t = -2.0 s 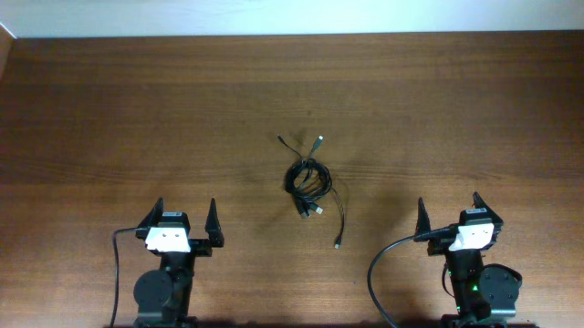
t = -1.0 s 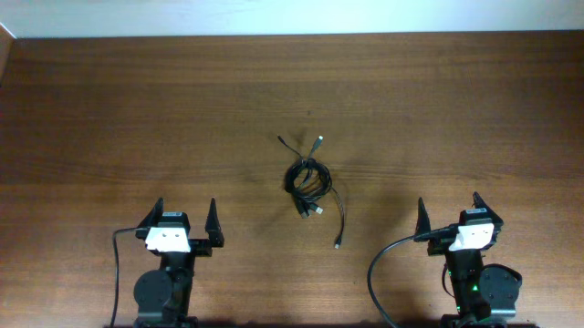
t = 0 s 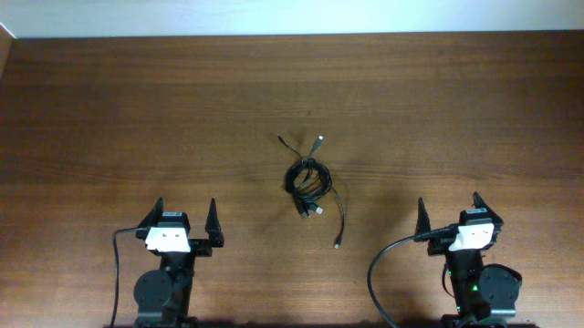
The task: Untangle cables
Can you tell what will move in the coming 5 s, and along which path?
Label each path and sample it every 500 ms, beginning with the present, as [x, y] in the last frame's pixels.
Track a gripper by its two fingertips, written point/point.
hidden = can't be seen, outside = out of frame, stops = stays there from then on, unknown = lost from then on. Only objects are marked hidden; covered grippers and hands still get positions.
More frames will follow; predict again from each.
robot's left gripper: [162, 200]/[211, 200] [162, 200]/[211, 200] [162, 200]/[211, 200] [162, 200]/[211, 200] [162, 200]/[211, 200] [162, 200]/[211, 200] [162, 200]/[211, 200] [156, 191]/[212, 201] [175, 145]/[227, 159] [220, 154]/[220, 154] [222, 169]/[228, 168]
robot's right gripper: [422, 199]/[472, 194] [422, 199]/[472, 194] [422, 199]/[472, 194] [422, 199]/[472, 194] [422, 199]/[472, 194] [422, 199]/[472, 194] [422, 199]/[472, 194] [422, 199]/[472, 194] [417, 217]/[462, 191] [374, 181]/[386, 181] [329, 191]/[343, 194]

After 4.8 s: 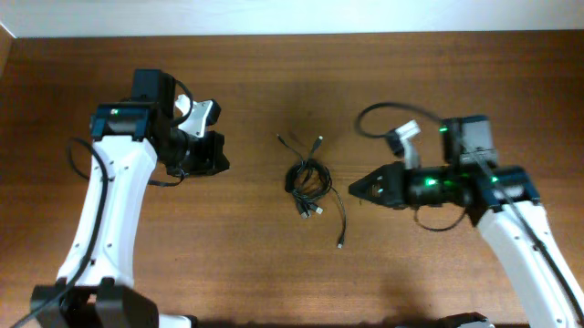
tangled black cable bundle: [309, 183] [309, 183] [309, 183] [309, 184] [306, 184] [297, 178] [293, 175] [295, 178] [295, 184] [294, 184] [261, 198]
robot's left gripper: [227, 164]/[227, 164] [202, 173]/[243, 167] [219, 171]/[224, 170] [217, 171]/[227, 169] [215, 170]/[229, 168] [214, 170]/[235, 167] [251, 177]/[267, 174] [278, 182]/[278, 182] [276, 170]/[276, 170] [275, 168]/[275, 168] [224, 196]/[247, 187]
robot's right gripper: [353, 188]/[354, 189] [313, 175]/[328, 180] [298, 181]/[311, 188] [297, 179]/[310, 185] [301, 179]/[309, 183] [295, 181]/[295, 181] [288, 171]/[289, 171] [288, 172]/[288, 172] [299, 193]/[301, 193] [331, 186]/[335, 186] [318, 193]/[331, 194]

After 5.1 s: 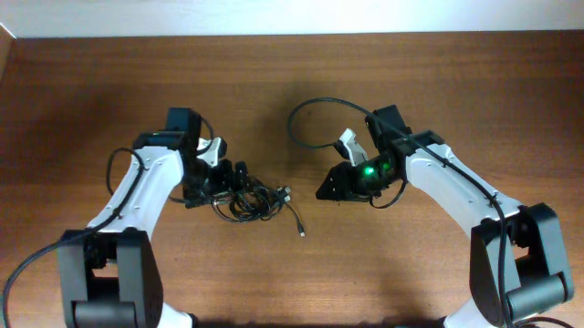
tangled black cable bundle: [255, 200] [260, 200] [261, 200] [261, 200] [260, 201] [262, 184] [280, 178] [283, 180] [275, 183] [281, 192] [288, 201]
robot's left gripper: [214, 200]/[251, 189] [231, 156]/[262, 155] [249, 210]/[249, 210] [161, 166]/[171, 159] [178, 196]/[188, 189] [193, 189]/[209, 179] [249, 176]/[264, 174] [268, 180]/[268, 180] [257, 162]/[257, 162] [259, 190]/[286, 188] [261, 179]/[261, 179]
robot's right gripper: [319, 196]/[331, 197] [323, 202]/[339, 203] [334, 203]/[357, 204] [254, 200]/[266, 193] [247, 189]/[255, 185] [251, 174]/[251, 174] [261, 159]/[261, 159] [266, 165]/[267, 165] [293, 195]/[319, 200] [338, 215]/[375, 217] [324, 205]/[343, 205]

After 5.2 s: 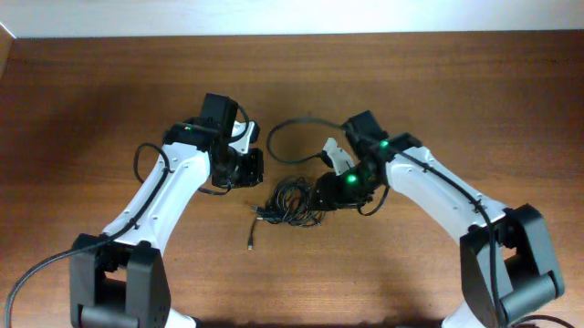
tangled black cable bundle: [291, 205] [292, 205] [290, 196] [288, 192] [286, 197] [287, 196] [293, 174] [308, 132] [328, 167] [294, 154] [292, 140]
robot's left gripper: [259, 179]/[261, 179] [270, 186]/[278, 187] [276, 190]/[276, 190] [282, 174]/[282, 174] [266, 174]/[285, 176] [299, 180]/[315, 183] [309, 173]/[309, 173] [308, 120]/[308, 120] [342, 173]/[342, 173] [303, 152]/[303, 152] [296, 111]/[296, 111]
robot's right gripper: [311, 206]/[329, 205] [309, 196]/[331, 196] [303, 202]/[322, 202] [296, 198]/[313, 202] [319, 195]/[340, 200] [370, 183]/[392, 194] [369, 185]/[392, 195] [346, 155]/[346, 156] [391, 169]/[392, 171] [381, 172]/[389, 178] [332, 151]/[335, 148]

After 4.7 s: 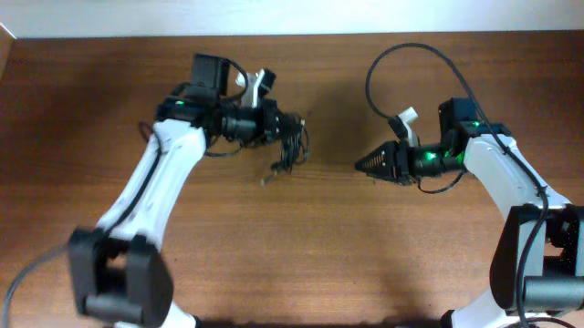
tangled black cable bundle: [291, 146] [292, 137] [313, 181] [323, 201] [326, 205] [323, 202] [317, 196] [311, 195] [307, 199] [303, 194] [297, 183]
robot's left gripper: [300, 130]/[300, 130] [298, 118]/[298, 118] [255, 130]/[263, 127] [271, 176]/[280, 176] [303, 199]/[313, 199] [320, 206]/[320, 206] [324, 160]/[324, 160] [290, 177]/[290, 177] [285, 183]/[285, 183] [298, 171]/[298, 171] [281, 155]/[281, 155]
robot's right gripper: [358, 166]/[368, 172] [301, 142]/[302, 134] [307, 176]/[307, 176] [334, 209]/[355, 210] [335, 205]/[351, 208] [343, 205]/[347, 206] [324, 203]/[331, 206] [326, 206]/[326, 206] [320, 207]/[320, 207] [318, 205]/[318, 205] [309, 212]/[320, 203]

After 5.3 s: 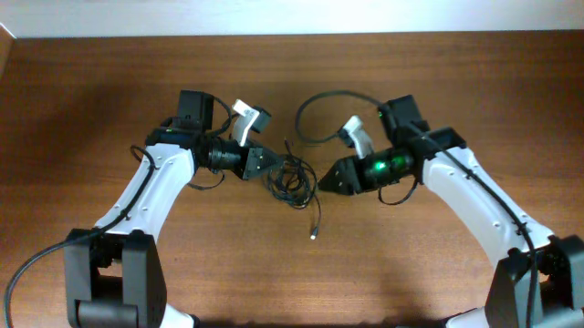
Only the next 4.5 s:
tangled black cable bundle: [293, 182] [299, 194] [303, 202] [298, 203] [296, 190] [297, 166] [314, 178] [313, 192] [316, 189] [318, 186]
robot's left gripper: [282, 161]/[282, 161] [289, 183]/[289, 183] [293, 184]/[293, 184] [293, 184]/[293, 184] [292, 183]/[292, 183] [289, 184]/[289, 184] [286, 190]/[286, 190] [281, 159]/[295, 154] [276, 184]/[299, 157] [296, 196]/[316, 167]
robot's right gripper: [321, 186]/[332, 185] [325, 177]/[333, 180] [326, 170]/[334, 178] [306, 179]/[314, 186] [307, 158]/[307, 158] [281, 131]/[281, 131] [313, 154]/[313, 154] [315, 161]/[316, 160] [326, 150]/[326, 150] [326, 150]/[326, 150]

